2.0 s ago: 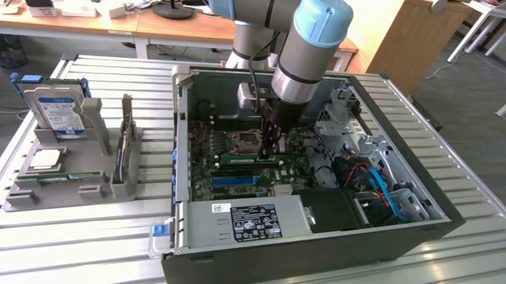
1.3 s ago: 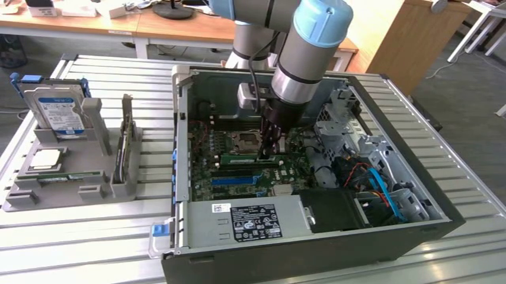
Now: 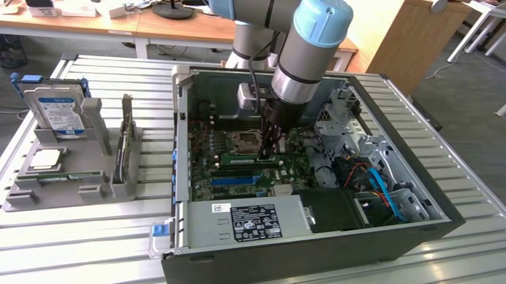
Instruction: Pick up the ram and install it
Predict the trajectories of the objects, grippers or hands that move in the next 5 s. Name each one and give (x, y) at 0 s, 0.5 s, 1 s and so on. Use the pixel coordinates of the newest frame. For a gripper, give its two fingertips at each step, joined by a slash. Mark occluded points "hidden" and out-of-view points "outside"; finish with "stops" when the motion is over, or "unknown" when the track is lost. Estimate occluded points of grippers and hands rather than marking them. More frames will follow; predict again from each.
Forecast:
black robot gripper: (263, 159)/(263, 157) (263, 160)/(263, 158) (263, 160)/(263, 158) (263, 161)/(263, 159) (263, 161)/(263, 158) (264, 163)/(263, 155) (265, 164)/(263, 155) (265, 164)/(263, 154) (265, 160)/(263, 151) (267, 156)/(264, 147) (268, 152)/(266, 143)

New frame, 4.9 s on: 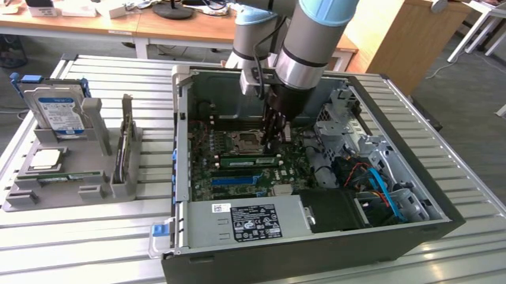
black robot gripper: (268, 153)/(266, 144) (269, 150)/(267, 140) (270, 146)/(267, 137) (271, 143)/(268, 134) (271, 141)/(269, 132) stops

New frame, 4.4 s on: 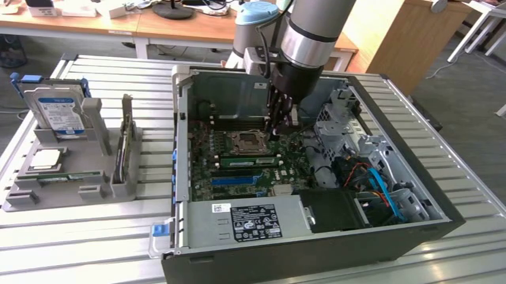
black robot gripper: (272, 140)/(269, 132) (272, 139)/(270, 132) (272, 139)/(270, 132) (273, 138)/(271, 133) (273, 137)/(272, 133) (276, 136)/(275, 133) (279, 136)/(278, 133) (281, 137)/(280, 134) (282, 137)/(281, 134) stops

